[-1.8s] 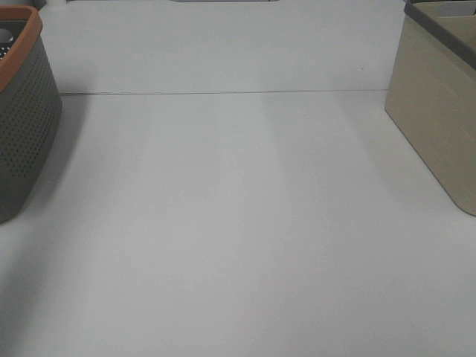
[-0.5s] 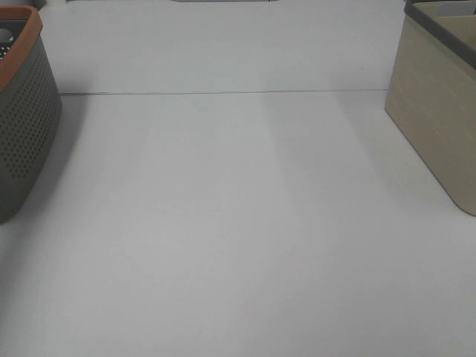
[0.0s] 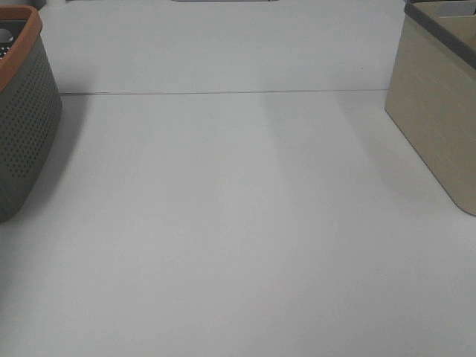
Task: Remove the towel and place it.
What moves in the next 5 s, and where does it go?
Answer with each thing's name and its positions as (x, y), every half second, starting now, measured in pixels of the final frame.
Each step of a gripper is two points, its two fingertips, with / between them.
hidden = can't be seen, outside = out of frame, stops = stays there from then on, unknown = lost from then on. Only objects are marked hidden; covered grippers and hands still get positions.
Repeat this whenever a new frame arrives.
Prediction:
dark grey towel: hidden hidden hidden hidden hidden hidden hidden hidden (10, 13) (71, 19) (145, 34)

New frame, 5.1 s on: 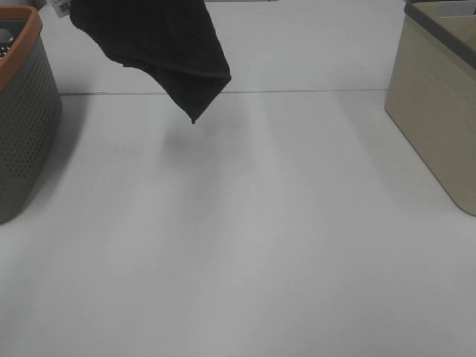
dark grey towel: (155, 36) (149, 61) (194, 78) (213, 95) (222, 106) (232, 108) (238, 110) stops
right gripper: outside outside (416, 144)/(462, 118) (328, 173)/(355, 147) (241, 185)/(259, 161) (220, 181)/(239, 159) (204, 181)/(223, 162) (197, 179)/(217, 162) (203, 172)/(224, 155) (207, 171)/(228, 155) (209, 183)/(226, 169)

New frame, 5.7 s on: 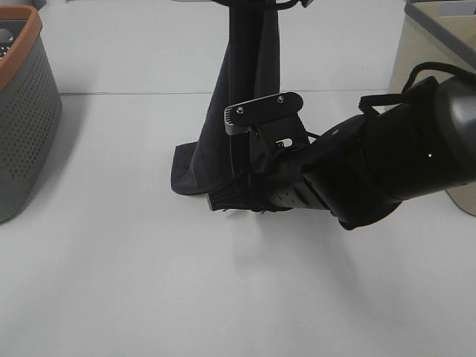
dark grey towel: (238, 110) (226, 96) (213, 86) (216, 84) (247, 81) (249, 68) (239, 55) (236, 67) (231, 122) (228, 168) (231, 178)
left gripper: outside outside outside outside outside outside outside (145, 46)/(144, 40) (131, 115)/(129, 109) (123, 173)/(121, 167) (138, 182)/(136, 175)
right gripper: (210, 202)/(223, 190) (214, 183)/(217, 175) (228, 155)/(225, 147) (282, 109)/(278, 100) (353, 55)/(347, 47) (364, 21)/(358, 15) outside (329, 59)/(325, 52) (328, 152)/(325, 145) (327, 230)/(324, 223) (338, 246)/(332, 231)

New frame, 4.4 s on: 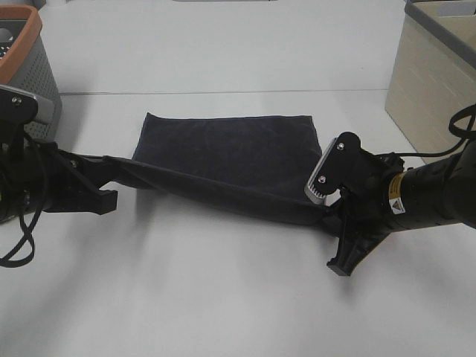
dark grey towel: (228, 166) (231, 177) stops
left gripper: (119, 171)/(118, 165) (137, 181)/(136, 174) (142, 186)/(138, 178) (88, 110)/(86, 102) (42, 27)/(45, 12) outside outside outside outside outside outside
right gripper: (327, 226)/(324, 219) (328, 244)/(325, 234) (377, 251)/(361, 219) (365, 160)/(357, 139) (382, 49)/(371, 29) outside outside outside outside outside outside

